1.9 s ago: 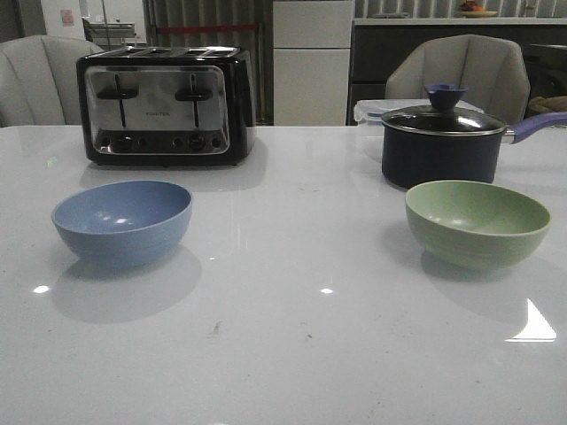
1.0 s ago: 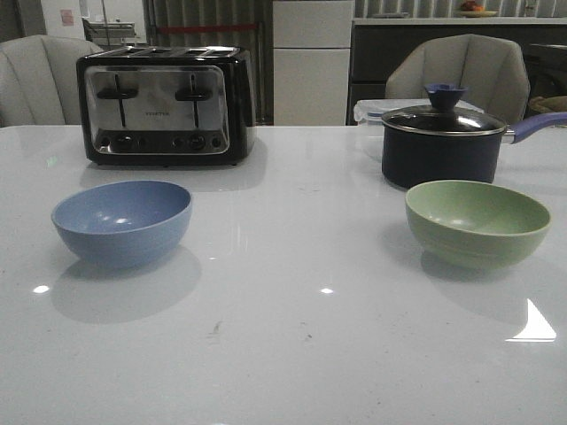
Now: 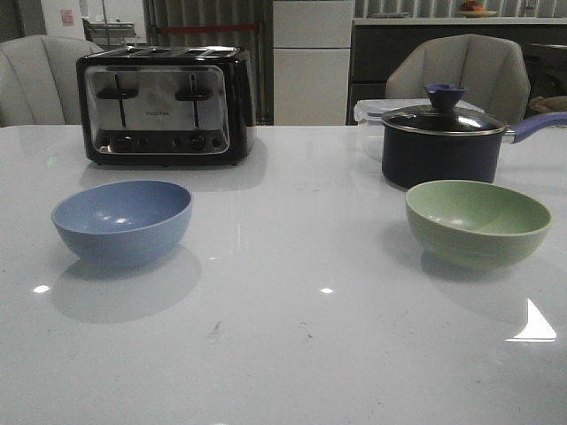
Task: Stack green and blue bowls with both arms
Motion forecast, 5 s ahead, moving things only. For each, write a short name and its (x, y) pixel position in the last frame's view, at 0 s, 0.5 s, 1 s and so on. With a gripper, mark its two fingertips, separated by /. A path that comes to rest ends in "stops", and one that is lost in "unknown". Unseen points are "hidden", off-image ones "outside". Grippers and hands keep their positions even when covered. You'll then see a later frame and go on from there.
green bowl: (478, 224) (478, 224) (478, 224) (478, 224) (477, 224) (476, 206) (464, 152) (347, 227) (298, 259) (292, 259) (292, 259)
robot's right gripper: outside outside outside (542, 210)/outside (501, 227)/(545, 231) (519, 212)/(538, 213) (536, 133)/(556, 133) (371, 229)/(388, 227) (340, 253)/(357, 251) (349, 185)/(383, 182) (494, 141)/(532, 132)

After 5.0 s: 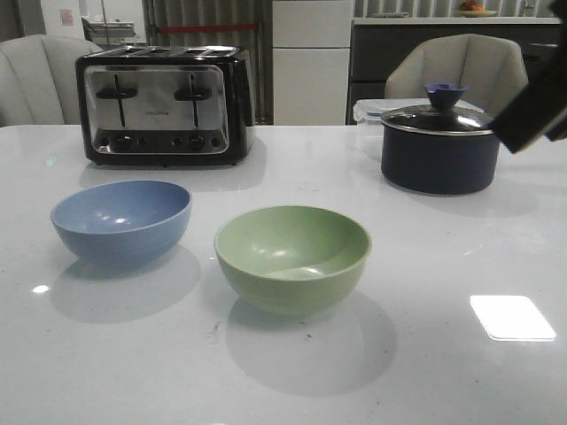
blue bowl: (122, 224) (122, 224) (122, 224) (122, 224) (123, 223) (137, 193) (229, 143) (292, 192) (292, 213) (292, 235) (292, 236)
robot's left gripper: outside outside outside/(14, 176) (42, 205)/(87, 209) (68, 221)/(91, 223) (67, 151)/(79, 151) (161, 95)/(172, 95) (237, 180)/(248, 180) (240, 215)/(252, 216) (230, 215)/(264, 218) (171, 91)/(211, 97)
robot's right gripper: (499, 142)/(537, 133) outside stops

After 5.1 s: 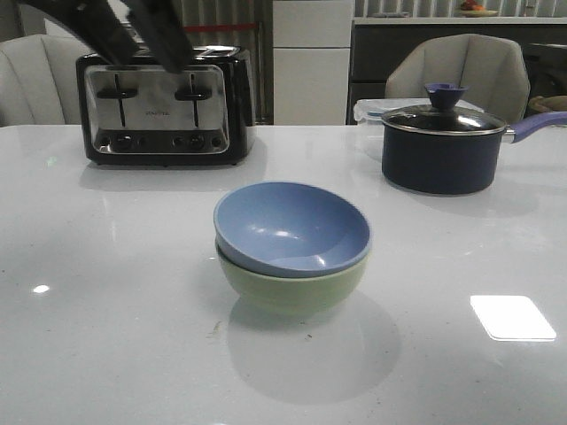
robot's left gripper: (135, 64)/(177, 70) outside outside outside outside outside outside outside outside outside outside

